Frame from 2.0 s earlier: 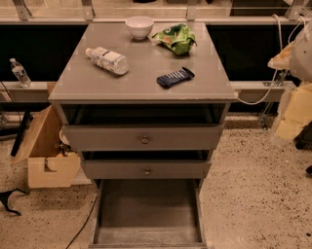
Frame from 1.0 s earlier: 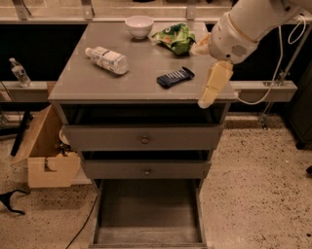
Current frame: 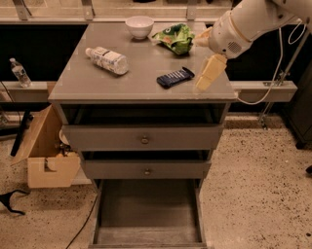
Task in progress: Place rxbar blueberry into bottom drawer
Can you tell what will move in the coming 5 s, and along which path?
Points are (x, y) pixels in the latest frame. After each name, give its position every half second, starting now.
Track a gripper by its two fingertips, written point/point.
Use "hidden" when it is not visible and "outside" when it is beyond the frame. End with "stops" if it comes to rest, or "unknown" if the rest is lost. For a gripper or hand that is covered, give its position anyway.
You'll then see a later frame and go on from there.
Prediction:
robot gripper: (197, 91)/(190, 41) (185, 90)/(189, 47) (173, 89)/(188, 53) (171, 89)/(187, 54) (165, 86)/(183, 53) (161, 85)/(180, 57) (154, 86)/(175, 62) (152, 88)/(174, 66) (153, 86)/(171, 68) (156, 82)/(168, 70) (160, 80)/(170, 71)

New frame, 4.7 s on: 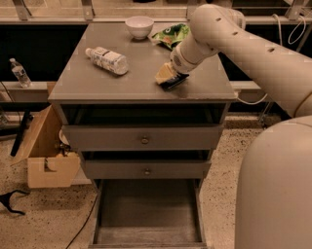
dark blue rxbar blueberry: (173, 78) (178, 75) (187, 67) (190, 79) (190, 93) (180, 124) (166, 163) (164, 169) (157, 186) (151, 199) (146, 203)
robot gripper: (157, 81)/(167, 71) (163, 77)/(173, 68) (171, 69)/(182, 60) (173, 82)/(184, 71) (173, 96)/(186, 81) (164, 127)/(178, 110) (152, 166)/(167, 148) (149, 171)/(165, 153) (144, 188)/(157, 169) (139, 201)/(150, 183) (135, 205)/(146, 188)

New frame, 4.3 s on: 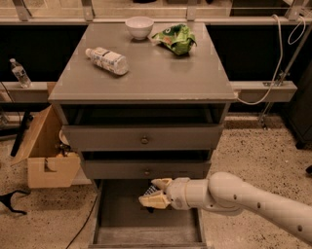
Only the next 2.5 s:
dark blue rxbar blueberry: (152, 197) (148, 201) (143, 205) (140, 208) (139, 210) (141, 211)
robot gripper: (140, 200)/(152, 181) (136, 204)/(148, 187) (132, 208)/(144, 192) (130, 210)/(142, 196) (130, 211)/(141, 198) (131, 212)/(143, 200)

